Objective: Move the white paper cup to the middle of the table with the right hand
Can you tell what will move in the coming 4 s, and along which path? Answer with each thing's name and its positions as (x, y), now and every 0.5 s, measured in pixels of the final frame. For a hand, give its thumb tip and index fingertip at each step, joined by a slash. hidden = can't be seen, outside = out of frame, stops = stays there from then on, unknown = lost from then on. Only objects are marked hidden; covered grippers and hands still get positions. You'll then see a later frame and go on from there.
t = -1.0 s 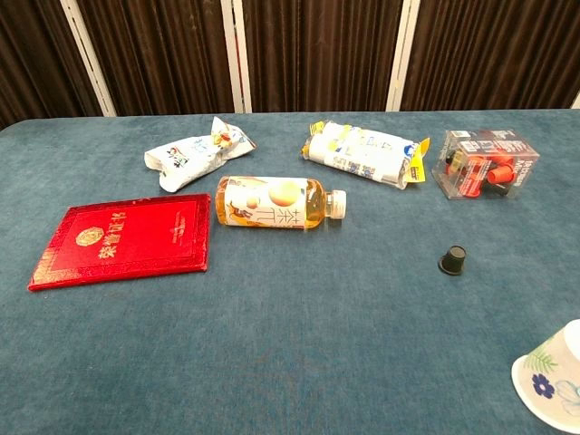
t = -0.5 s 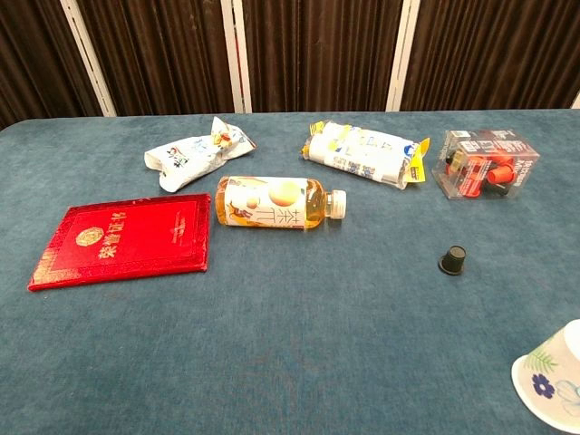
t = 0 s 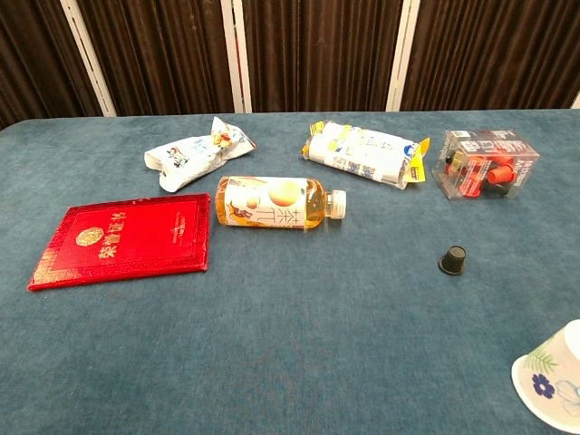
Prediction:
white paper cup with flower print: (565, 377) (565, 377) (565, 377) (576, 389) (549, 315) (498, 256) (476, 240) (460, 243) (460, 242)
right robot hand: outside (578, 376)/(545, 303) (578, 394)/(526, 324) (578, 406)/(567, 364) (573, 332)/(542, 300) (509, 271)/(481, 244) (479, 254)/(445, 220) (521, 238)/(471, 169) (578, 208)/(546, 145)

